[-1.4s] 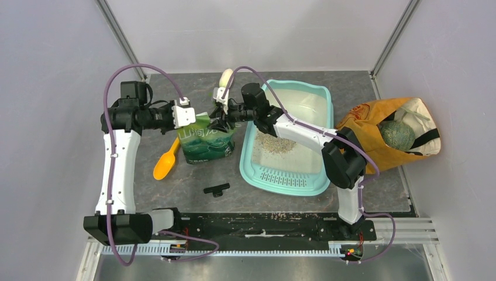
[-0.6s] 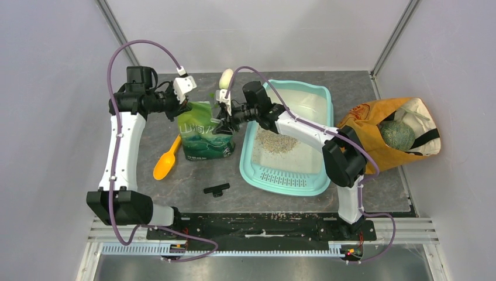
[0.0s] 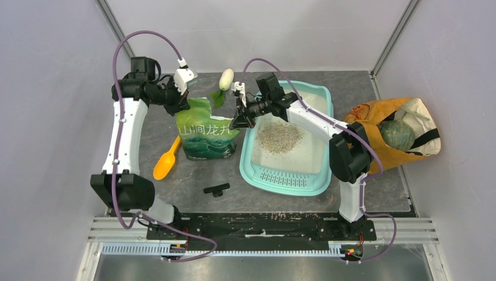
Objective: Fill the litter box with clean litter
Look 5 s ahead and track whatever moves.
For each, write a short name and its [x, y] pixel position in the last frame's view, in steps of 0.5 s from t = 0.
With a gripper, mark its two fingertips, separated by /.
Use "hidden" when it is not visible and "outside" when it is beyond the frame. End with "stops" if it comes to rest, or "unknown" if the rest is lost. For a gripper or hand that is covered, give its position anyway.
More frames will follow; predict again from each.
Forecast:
robot's left gripper: [189, 107]/[189, 107] [184, 108]/[189, 113] [183, 99]/[190, 110] [195, 121]/[197, 135] [201, 116]/[201, 131] [202, 123]/[201, 134] [200, 130]/[200, 130] [200, 131]/[200, 131] [200, 131]/[200, 131] [201, 126]/[200, 133] [212, 125]/[212, 130]
robot's right gripper: [230, 127]/[230, 127] [232, 132]/[232, 128] [232, 130]/[232, 128] [229, 128]/[229, 128] [229, 128]/[229, 128] [230, 129]/[230, 129] [234, 127]/[235, 126] [240, 123]/[241, 113] [224, 133]/[223, 123] [226, 132]/[226, 132] [226, 131]/[226, 131]

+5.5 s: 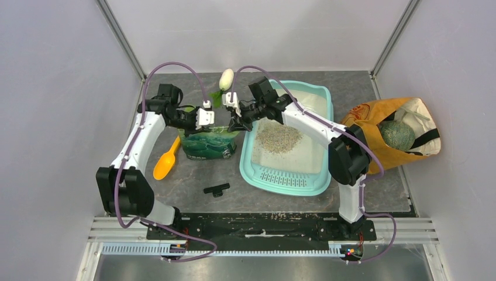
black bag clip: [217, 189] [217, 189] [217, 189] [217, 189] [217, 189] hidden hidden hidden hidden [228, 128] [237, 134]
robot's left gripper: [210, 130]/[210, 130] [201, 128]/[201, 133] [191, 131]/[191, 133] [182, 120]/[187, 137] [195, 122]/[200, 143] [188, 122]/[203, 134] [165, 114]/[186, 117] [165, 114]/[185, 116] [164, 114]/[185, 116] [178, 103]/[197, 112] [213, 114]/[218, 135]
robot's right gripper: [229, 129]/[229, 129] [232, 131]/[232, 131] [229, 131]/[229, 131] [234, 138]/[234, 125] [231, 132]/[233, 114] [235, 163]/[233, 148] [225, 195]/[221, 181] [221, 200]/[217, 189] [215, 190]/[215, 189] [217, 158]/[217, 158] [247, 133]/[247, 133]

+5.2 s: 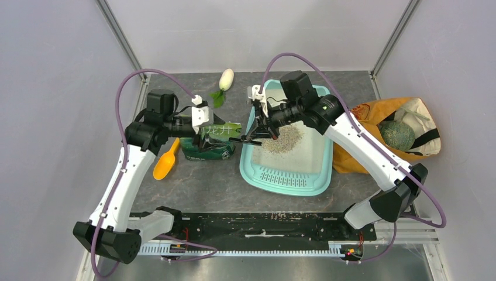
black bag clip: [245, 140] [243, 140] [239, 136] [237, 134] [238, 134] [241, 132] [244, 130] [239, 128] [232, 122] [225, 119] [219, 119]
robot's left gripper: [225, 124]/[227, 143] [232, 133]/[232, 144] [233, 140]/[233, 140] [233, 137]/[233, 137] [232, 136]/[232, 136] [233, 136]/[233, 136] [218, 116]/[224, 132] [191, 112]/[196, 125] [192, 115]/[193, 127] [194, 122]/[194, 130] [194, 128]/[194, 129]
robot's right gripper: [247, 137]/[247, 137] [246, 136]/[246, 136] [247, 139]/[247, 124] [245, 145]/[243, 127] [244, 139]/[244, 126] [243, 137]/[243, 125] [244, 129]/[244, 129] [241, 126]/[241, 126] [233, 117]/[233, 117] [227, 115]/[227, 115] [221, 118]/[221, 118]

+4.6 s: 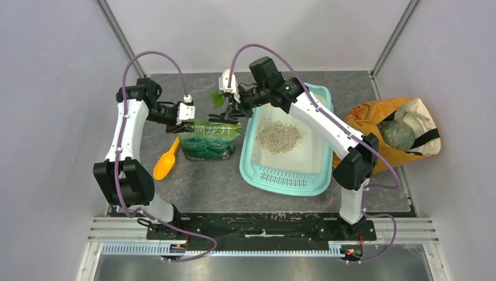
black bag clip: [223, 119] [217, 119] [215, 122] [216, 125] [217, 128] [221, 128] stops
robot's left gripper: [194, 125]/[194, 130] [194, 129]/[194, 129] [194, 129]/[194, 129] [194, 129]/[194, 129] [194, 129]/[194, 129] [194, 129]/[194, 129] [194, 129]/[194, 129] [194, 129]/[194, 129] [194, 129]/[194, 129] [194, 121]/[193, 133] [180, 80]/[191, 99]
robot's right gripper: [225, 115]/[225, 115] [220, 117]/[220, 117] [218, 118]/[218, 118] [216, 122]/[216, 122] [219, 125]/[219, 125] [222, 126]/[222, 126] [226, 126]/[226, 126] [224, 126]/[224, 126] [225, 131]/[223, 123] [226, 134]/[225, 113] [235, 103]/[244, 83]

